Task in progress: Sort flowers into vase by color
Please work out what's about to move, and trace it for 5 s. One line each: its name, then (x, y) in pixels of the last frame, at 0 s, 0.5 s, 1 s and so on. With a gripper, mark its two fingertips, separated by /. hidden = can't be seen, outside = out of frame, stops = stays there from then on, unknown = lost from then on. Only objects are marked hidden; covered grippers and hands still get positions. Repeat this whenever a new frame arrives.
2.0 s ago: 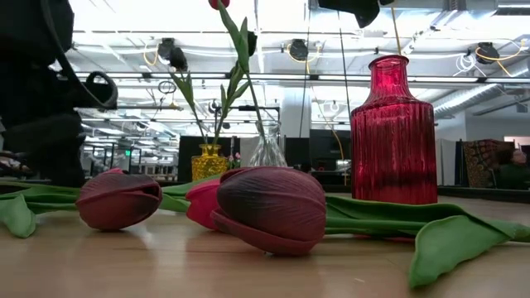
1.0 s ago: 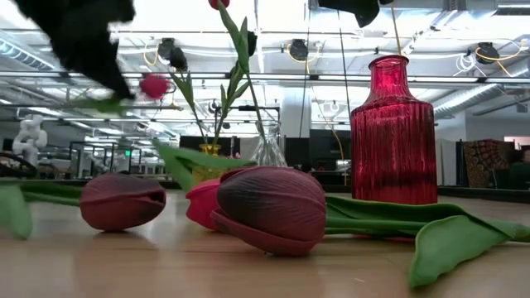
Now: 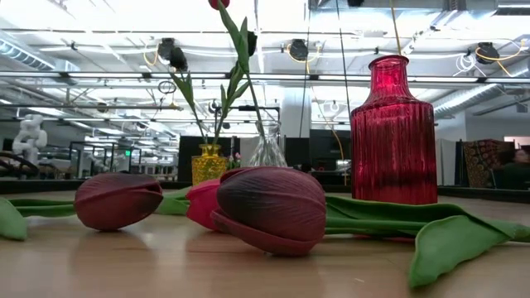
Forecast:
red tulip with green stem: hidden (178, 4) (187, 7) hidden (248, 5) (284, 25) (278, 37) (272, 53) (272, 67) (273, 79) (273, 89)
robot's left gripper: outside outside outside outside outside outside (134, 73)/(123, 68) (126, 102)/(112, 98) (124, 115)/(110, 113) (98, 166)/(75, 175) (111, 188)/(92, 203)
robot's right gripper: outside outside outside outside outside outside (280, 4)/(280, 4) (272, 22)/(272, 22) (279, 55)/(280, 60) (315, 50)/(315, 60) (361, 8)/(356, 24)

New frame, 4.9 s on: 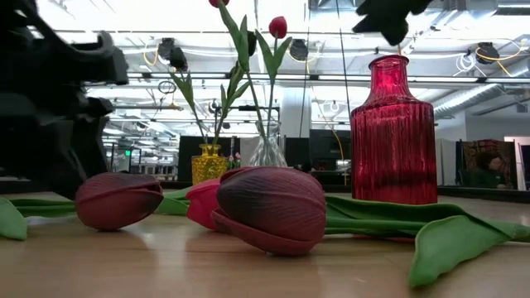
red tulip with green stem: (352, 211) (352, 211) (352, 211) (352, 211) (352, 211) (352, 211) (352, 211) (337, 172) (319, 123) (321, 124) (322, 28)
dark purple tulip: (373, 222) (373, 222) (373, 222) (373, 222) (373, 222) (373, 222) (373, 222) (358, 226) (340, 232) (321, 222) (341, 195)
robot's left gripper: (108, 187)/(88, 201) (112, 196)/(91, 208) (169, 156)/(148, 155) (172, 138)/(147, 129) (172, 139)/(147, 130) (174, 138)/(152, 129) (175, 137)/(154, 129) (176, 137)/(154, 129) (176, 136)/(155, 127) (192, 111)/(173, 94) outside
robot's right gripper: (357, 15)/(353, 30) (365, 3)/(359, 20) (365, 3)/(359, 20) (462, 19)/(443, 41) outside outside outside outside outside outside (500, 37)/(500, 38)

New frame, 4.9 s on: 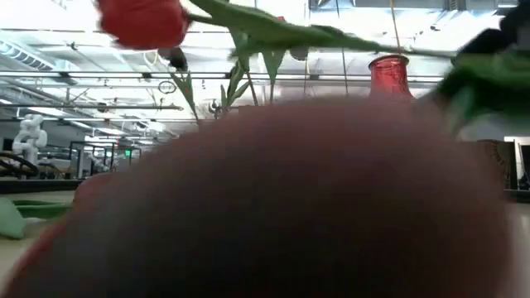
red tulip with green stem: (282, 33) (484, 10) hidden hidden hidden hidden hidden hidden (284, 11) (282, 14) (285, 17)
dark purple tulip: (315, 199) (447, 182) (406, 210) (374, 232) (381, 232) stops
robot's left gripper: (192, 29)/outside outside outside outside outside outside outside outside outside outside outside
robot's right gripper: (528, 65)/(528, 65) outside outside outside outside outside outside outside outside outside outside

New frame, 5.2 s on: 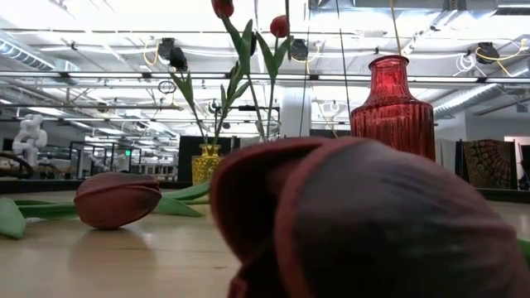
red tulip with green stem: (287, 18) (296, 20) (290, 15) (291, 24) (290, 26) (284, 31) (279, 38) (282, 45) (287, 57) (290, 64) (303, 69)
robot's left gripper: outside outside outside outside outside outside outside outside (305, 7)/(306, 5) (304, 12)/(309, 8) (294, 21)/(303, 15)

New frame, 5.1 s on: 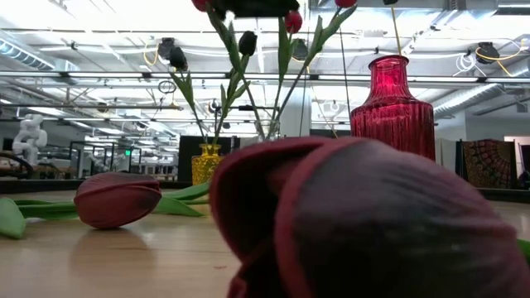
red tulip with green stem: (306, 70) (302, 77) (300, 81) stops
dark purple tulip: (184, 199) (184, 199) (184, 199) (184, 199) (184, 199) (185, 199) (187, 199) (188, 199) (187, 42) (180, 4) hidden
robot's left gripper: (289, 13)/(298, 8) outside outside outside (137, 97)/(120, 99) (109, 187)/(86, 193) (96, 207)/(89, 208) (97, 205)/(96, 205) (149, 37)/(149, 37) outside outside

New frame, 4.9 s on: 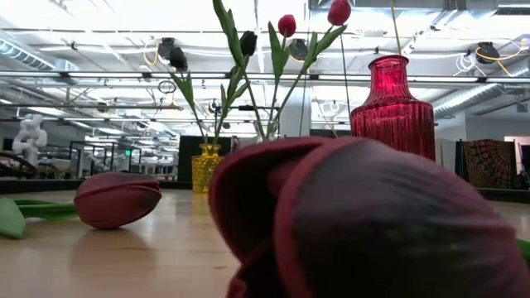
dark purple tulip: hidden (388, 4) (384, 13) (379, 23) (373, 29) (367, 34) (361, 39) stops
robot's left gripper: outside outside outside outside outside (365, 5)/outside outside (276, 10)/(274, 2) (140, 6)/outside (87, 39)/(64, 25) (109, 43)/(93, 32)
robot's right gripper: outside outside outside outside outside outside outside outside outside/(468, 14) outside (527, 206)/(475, 202)

